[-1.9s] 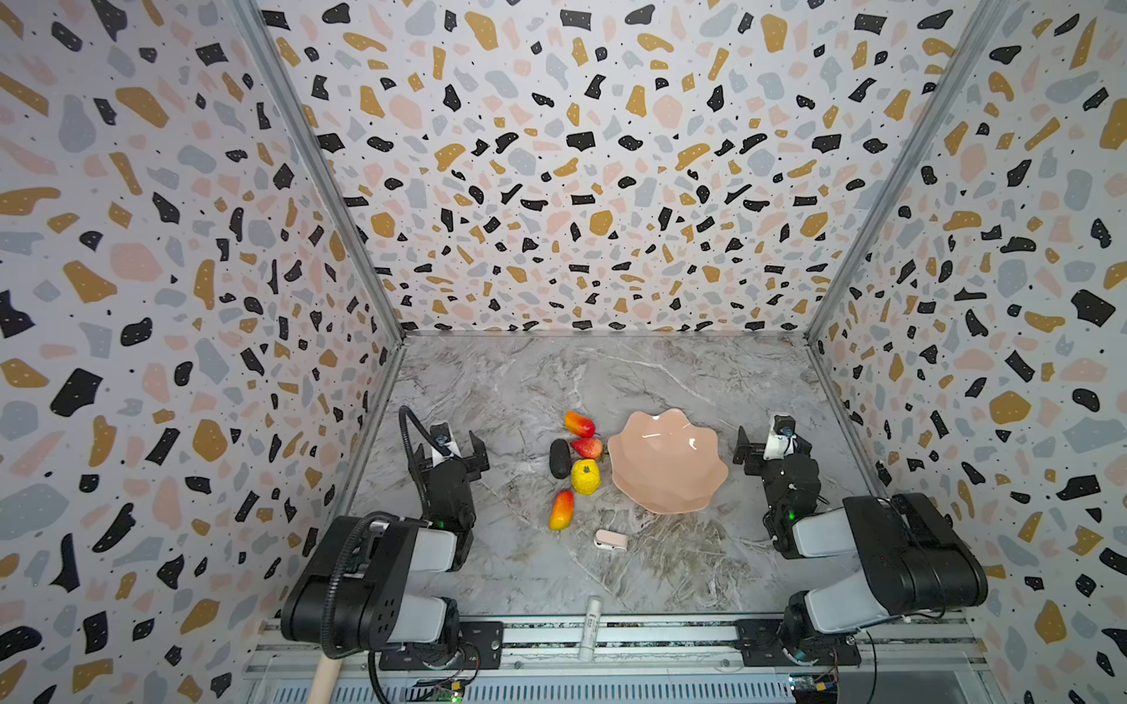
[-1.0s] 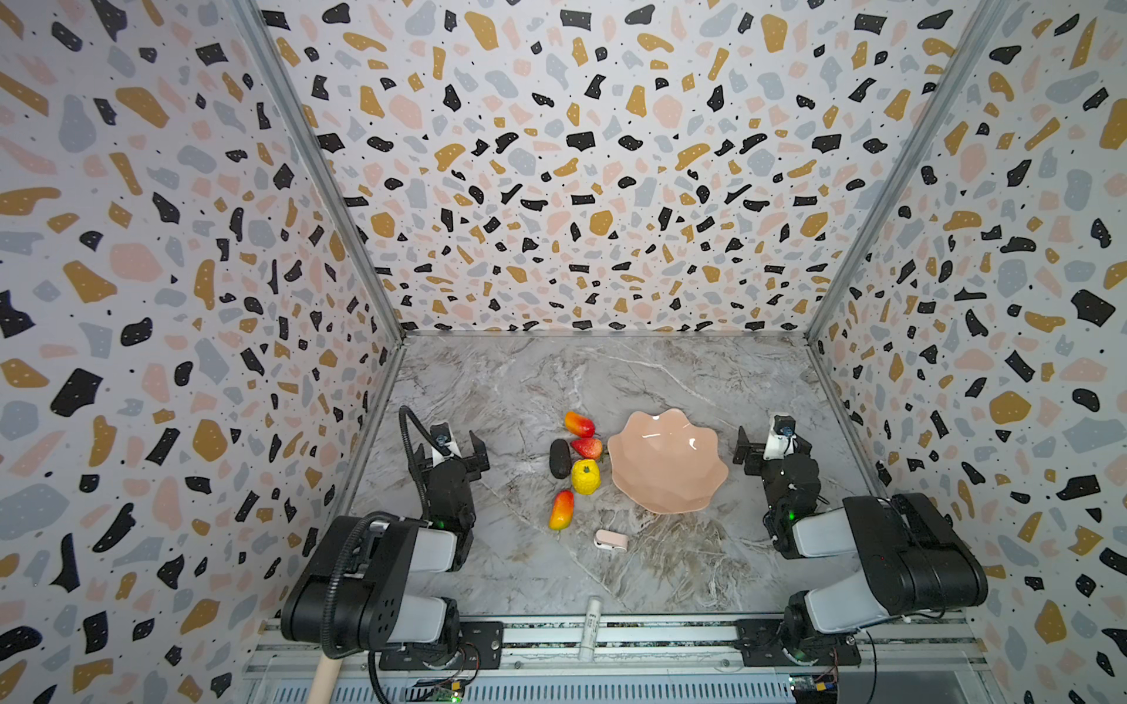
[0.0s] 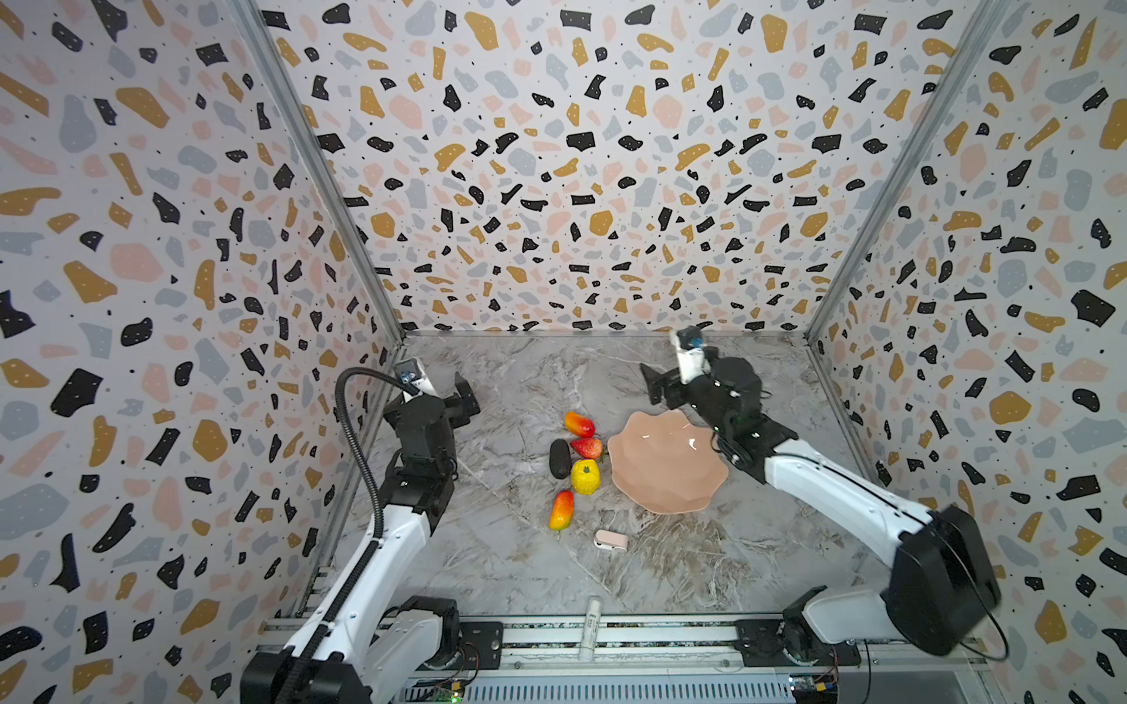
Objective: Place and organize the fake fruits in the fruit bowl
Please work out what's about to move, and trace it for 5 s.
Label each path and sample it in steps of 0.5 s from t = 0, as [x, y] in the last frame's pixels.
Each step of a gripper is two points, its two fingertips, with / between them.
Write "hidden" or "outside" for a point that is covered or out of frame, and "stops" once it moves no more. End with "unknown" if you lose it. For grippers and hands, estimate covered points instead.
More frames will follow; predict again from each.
left gripper: [403, 382]/[460, 373] [435, 392]/[477, 389] [447, 408]/[488, 407] stops
right gripper: [643, 366]/[694, 354] [535, 444]/[574, 428] [544, 466]/[578, 452] [547, 470]/[575, 455] [540, 464]/[566, 450] [612, 432]/[639, 423] [657, 477]/[683, 465] [646, 472]/[687, 452] [608, 484]/[640, 462] [578, 495]/[602, 470] [579, 495]/[601, 471]

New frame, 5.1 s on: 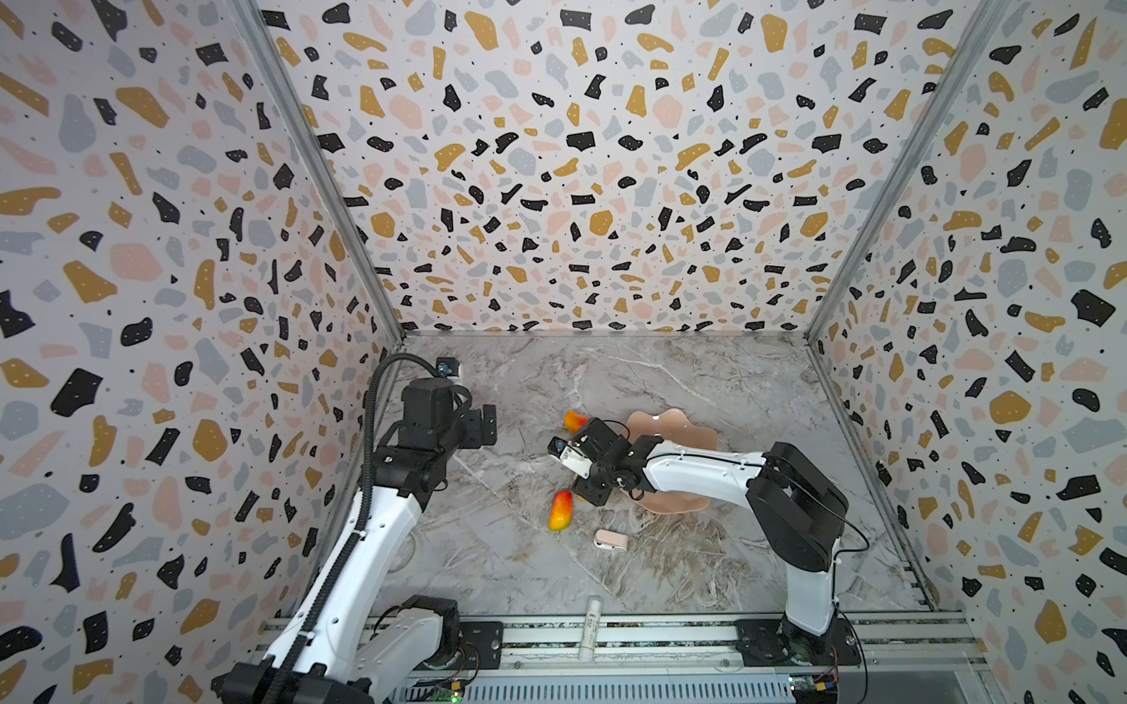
yellow apple: hidden [592, 440] [643, 456] [643, 466] [646, 469] hidden [646, 468] stops
red-yellow mango: [562, 509] [562, 509] [562, 509] [562, 509] [562, 509] [562, 509] [562, 512] hidden [562, 489] [672, 438] [699, 449]
right gripper: [579, 495]/[600, 472] [586, 451]/[606, 429] [634, 463]/[655, 445] [634, 471]/[656, 452] [626, 468]/[657, 445] [555, 483]/[588, 462] [538, 514]/[578, 494] [550, 526]/[574, 506] [554, 503]/[576, 486] [661, 447]/[684, 438] [691, 458]/[712, 449]

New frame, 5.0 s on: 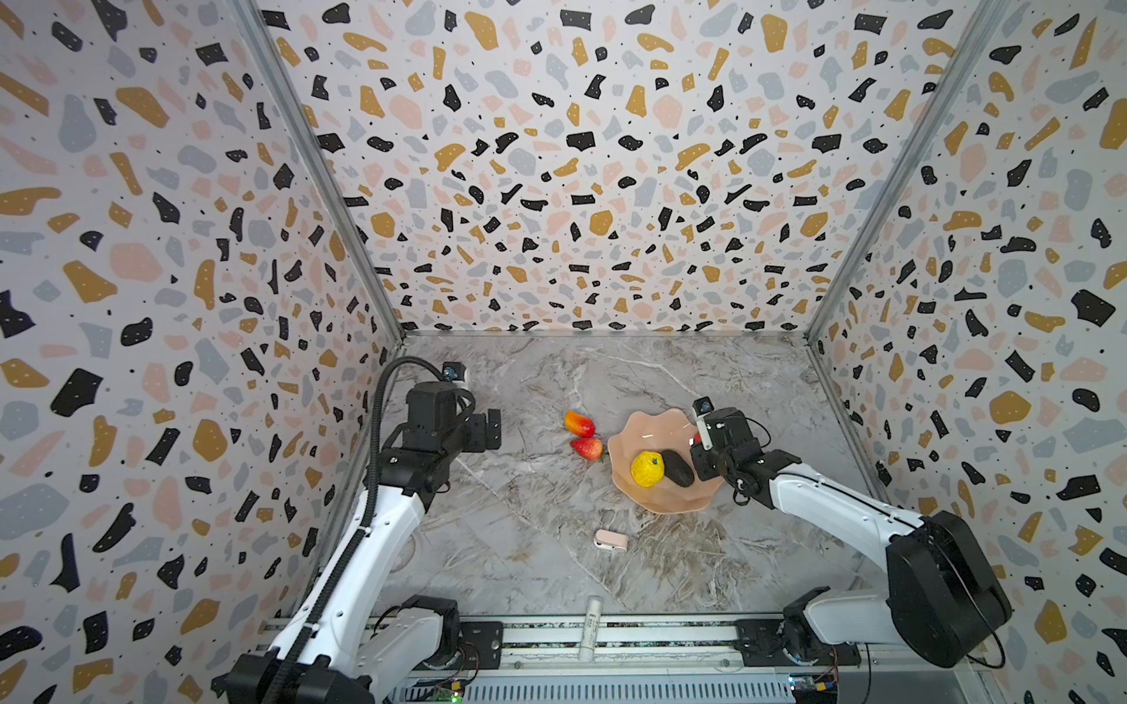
red strawberry: [586, 447] [586, 447] [586, 447] [586, 447] hidden hidden hidden [606, 422] hidden [676, 489] [676, 488]
right gripper: [692, 459]/[713, 451] [680, 463]/[711, 449] [653, 433]/[695, 422] [577, 436]/[609, 415] [574, 452]/[600, 433] [572, 454]/[595, 436] [572, 452]/[595, 435] [598, 432]/[621, 416] [657, 471]/[680, 455] [665, 487]/[690, 471] [656, 474]/[692, 457]

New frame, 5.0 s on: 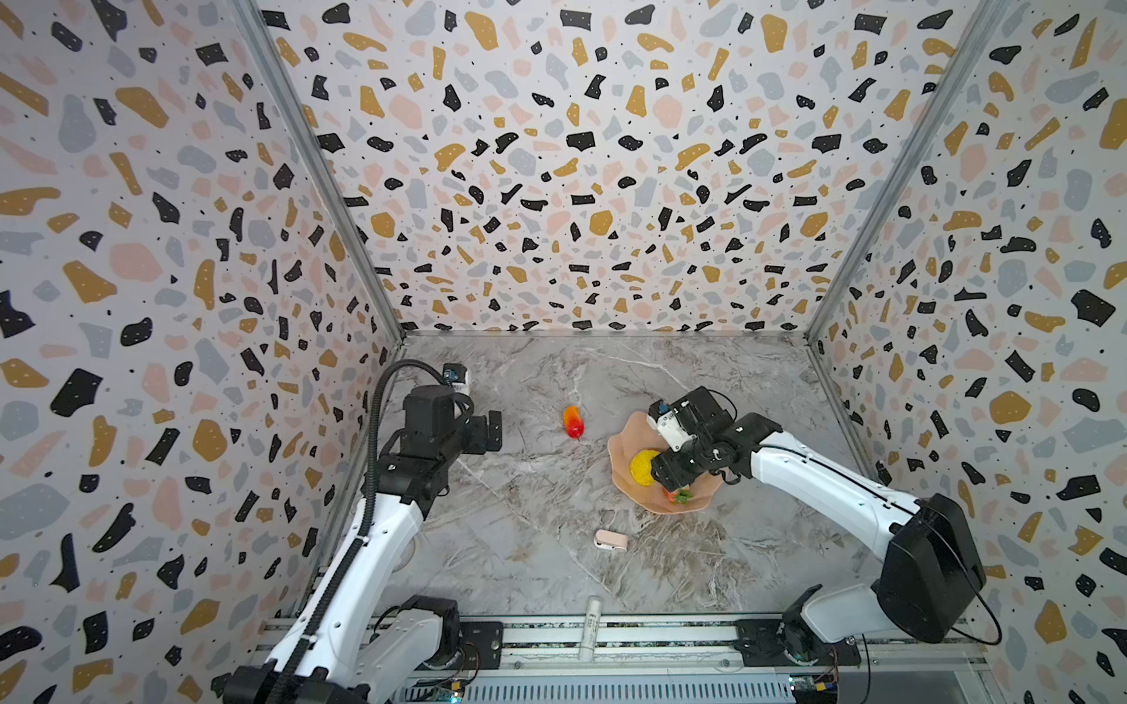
red-yellow mango: [572, 421] [572, 421] hidden hidden [663, 400] [673, 427] stops
left gripper: [453, 415]/[495, 414] [453, 415]/[495, 414] [453, 415]/[495, 414] [453, 415]/[495, 414] [453, 415]/[495, 414] [453, 415]/[495, 414] [453, 415]/[495, 413] [453, 413]/[497, 411] [446, 414]/[492, 410] [424, 430]/[475, 421] [419, 443]/[469, 434]
right gripper: [655, 473]/[692, 456] [598, 441]/[631, 421] [561, 430]/[592, 414] [594, 418]/[615, 407] [655, 411]/[676, 397] [664, 434]/[685, 421] [658, 434]/[682, 421] [654, 430]/[687, 417] [685, 427]/[729, 419] [746, 441]/[799, 446] [745, 438]/[797, 444]

